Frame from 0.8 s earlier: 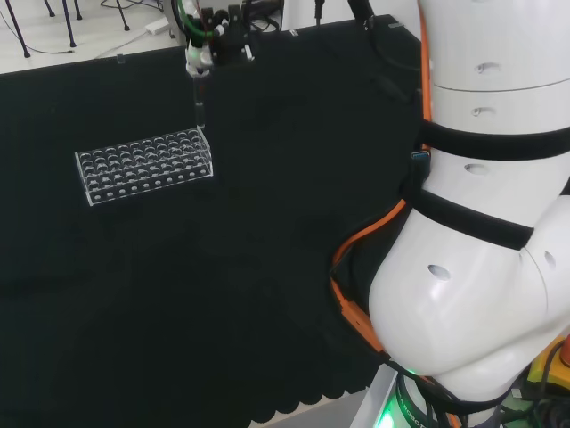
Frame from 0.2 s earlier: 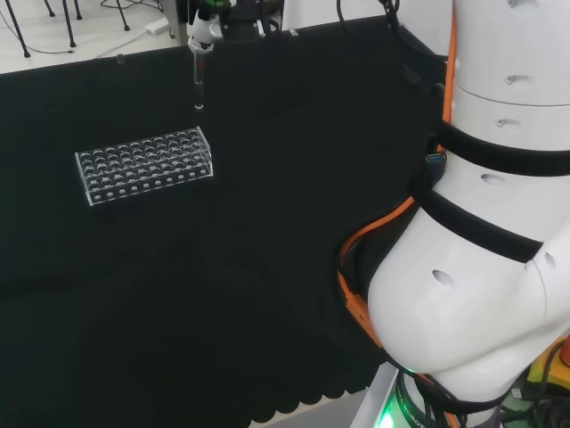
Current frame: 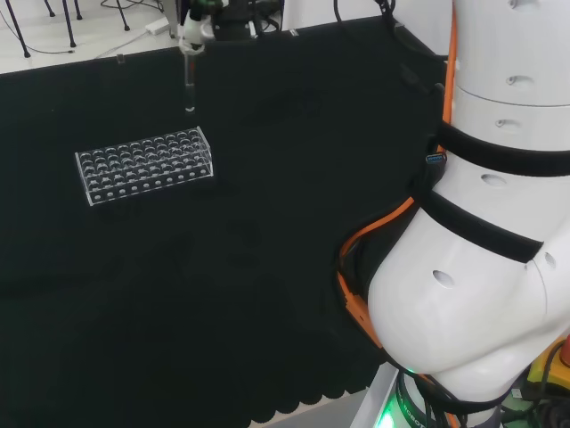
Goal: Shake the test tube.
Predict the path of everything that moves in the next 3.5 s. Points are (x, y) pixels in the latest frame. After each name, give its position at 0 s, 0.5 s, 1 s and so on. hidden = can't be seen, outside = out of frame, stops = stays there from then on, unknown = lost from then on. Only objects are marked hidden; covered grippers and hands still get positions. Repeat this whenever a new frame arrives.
clear test tube: (190, 80) (129, 93) (179, 79) (232, 59) (212, 58) (145, 76) (110, 88) (200, 67)
robot's hand: (200, 45) (142, 56) (163, 50) (257, 21) (227, 22) (136, 43) (112, 52) (206, 35)

